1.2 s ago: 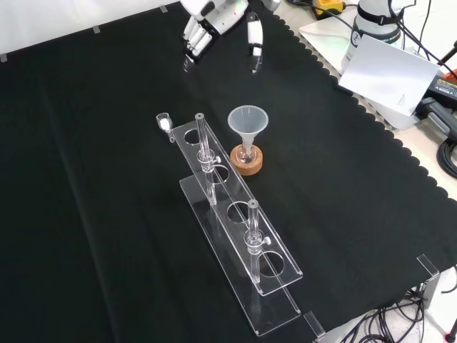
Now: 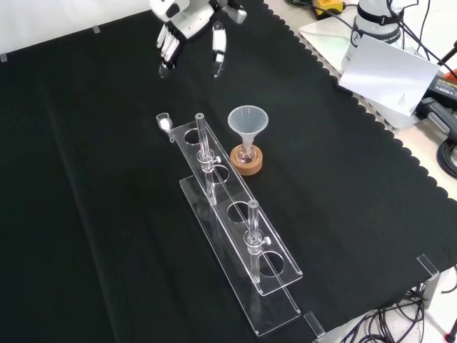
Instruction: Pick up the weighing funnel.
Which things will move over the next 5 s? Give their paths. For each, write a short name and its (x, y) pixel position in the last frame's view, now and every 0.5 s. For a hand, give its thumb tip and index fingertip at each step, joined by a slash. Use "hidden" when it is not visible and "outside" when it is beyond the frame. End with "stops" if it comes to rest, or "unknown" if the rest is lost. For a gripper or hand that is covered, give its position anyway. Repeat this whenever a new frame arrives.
white five-fingered robot hand: (216, 76)/(164, 75) (207, 88)/(159, 88) (199, 100)/(154, 100) (190, 112)/(149, 113) (186, 116)/(147, 117) (183, 119)/(146, 121) (180, 122)/(146, 123) (180, 122)/(147, 123) (179, 122)/(149, 123) (179, 123)/(150, 124) (178, 124)/(152, 125)

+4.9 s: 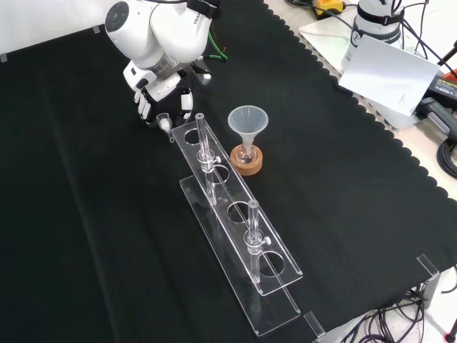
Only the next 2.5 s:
small glass weighing funnel: (165, 125) (166, 126) (165, 128) (167, 123) (166, 111) (166, 95)
white five-fingered robot hand: (179, 124)/(151, 125) (178, 124)/(156, 125) (177, 126)/(158, 127) (180, 122)/(159, 121) (179, 112)/(158, 108) (179, 97)/(157, 92)

